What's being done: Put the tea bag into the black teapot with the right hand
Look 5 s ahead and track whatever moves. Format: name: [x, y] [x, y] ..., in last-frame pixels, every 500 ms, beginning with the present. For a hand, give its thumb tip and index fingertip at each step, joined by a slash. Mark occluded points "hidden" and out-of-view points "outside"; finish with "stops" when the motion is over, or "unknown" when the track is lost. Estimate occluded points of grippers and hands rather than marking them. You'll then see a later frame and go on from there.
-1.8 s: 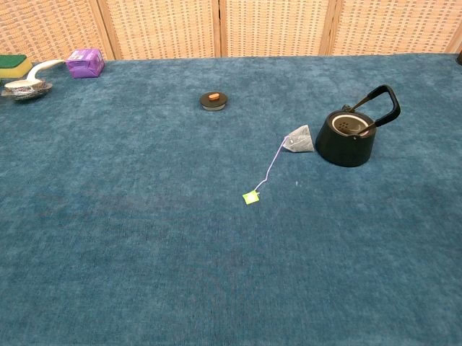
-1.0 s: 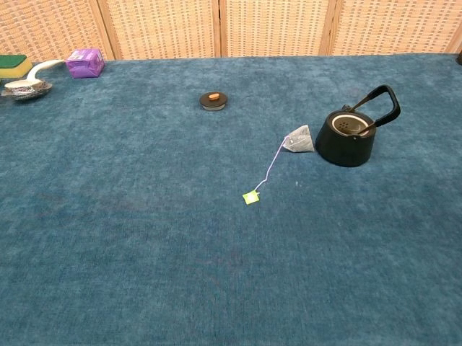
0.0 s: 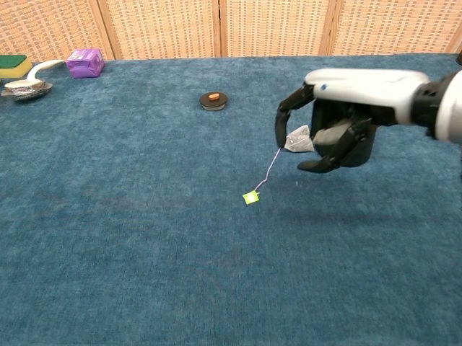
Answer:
right robot hand: [300, 167]/[281, 145] [281, 183]/[266, 165] [266, 194]/[254, 180] [257, 195]/[248, 183] [251, 194]/[243, 183] [249, 199]/[242, 187] [250, 202]/[245, 191] [251, 202]/[249, 193] [253, 199]/[252, 191] [256, 192]/[255, 185] [259, 177]/[259, 171]

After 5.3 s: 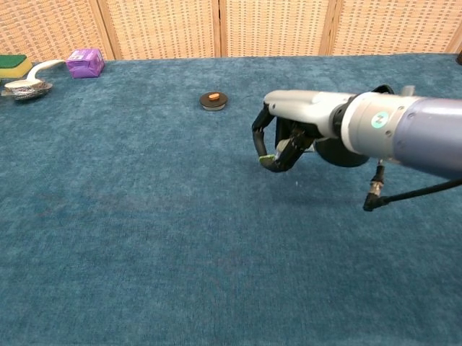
tea bag with string and tag: [300, 141] [300, 141] [274, 164] [288, 142] [311, 118] [335, 100] [352, 109] [352, 122] [346, 130] stops
right robot hand: [263, 161]/[263, 155] [274, 116]/[276, 110] [279, 70]/[281, 63] [300, 44]/[302, 38] [335, 15]/[338, 8] [366, 7]/[369, 0] [383, 7]/[386, 0] [384, 32]/[386, 26] [368, 67]/[371, 61] [345, 119]/[344, 109] [361, 136]/[334, 94]

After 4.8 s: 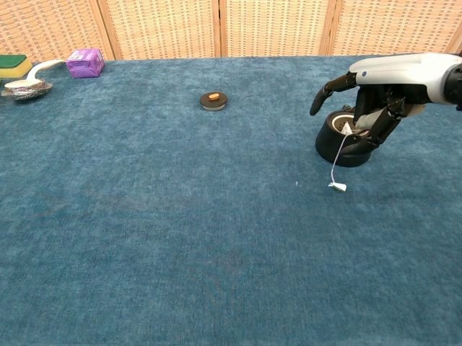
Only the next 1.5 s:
right robot hand: [341, 152]/[312, 113] [391, 111]/[366, 65] outside outside

